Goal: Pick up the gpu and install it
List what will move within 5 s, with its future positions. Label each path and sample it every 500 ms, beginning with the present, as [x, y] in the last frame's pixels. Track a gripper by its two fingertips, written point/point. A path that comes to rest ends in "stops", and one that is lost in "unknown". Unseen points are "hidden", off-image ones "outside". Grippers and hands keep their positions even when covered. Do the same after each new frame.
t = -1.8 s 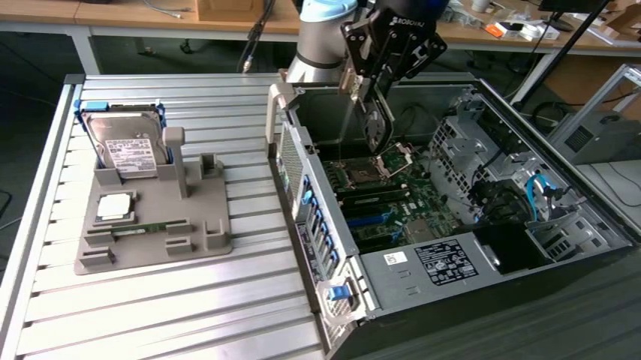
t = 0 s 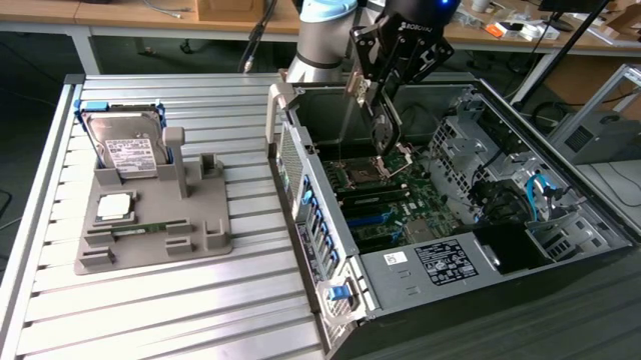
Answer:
graphics card with black fan: [379, 114] [381, 116] [384, 117] [386, 118] [388, 119] [391, 120] [393, 121] [396, 122] [398, 124] stops
gripper: [383, 101]/[372, 101] [385, 102]/[374, 102] [388, 103]/[377, 103] [390, 104]/[379, 103] [393, 105]/[382, 105] [394, 106]/[384, 106] [398, 108]/[388, 107] [400, 109]/[390, 108] [402, 110]/[392, 110] stops

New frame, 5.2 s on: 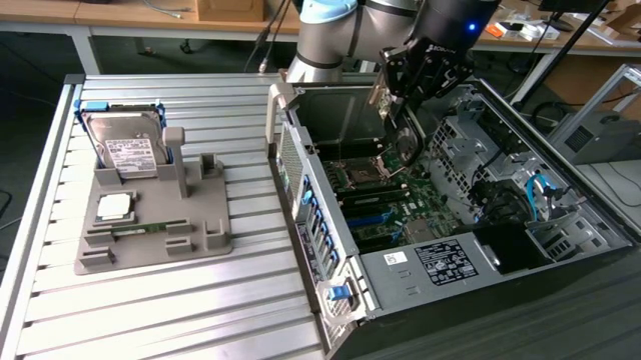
graphics card with black fan: [401, 128] [402, 129] [404, 131] [406, 132] [408, 134] [411, 135] [413, 136] [414, 137] stops
gripper: [406, 114]/[396, 114] [407, 116]/[398, 116] [409, 118]/[399, 118] [411, 119]/[401, 119] [414, 121]/[404, 120] [416, 122]/[406, 121] [418, 123]/[408, 122] [419, 123]/[409, 123] stops

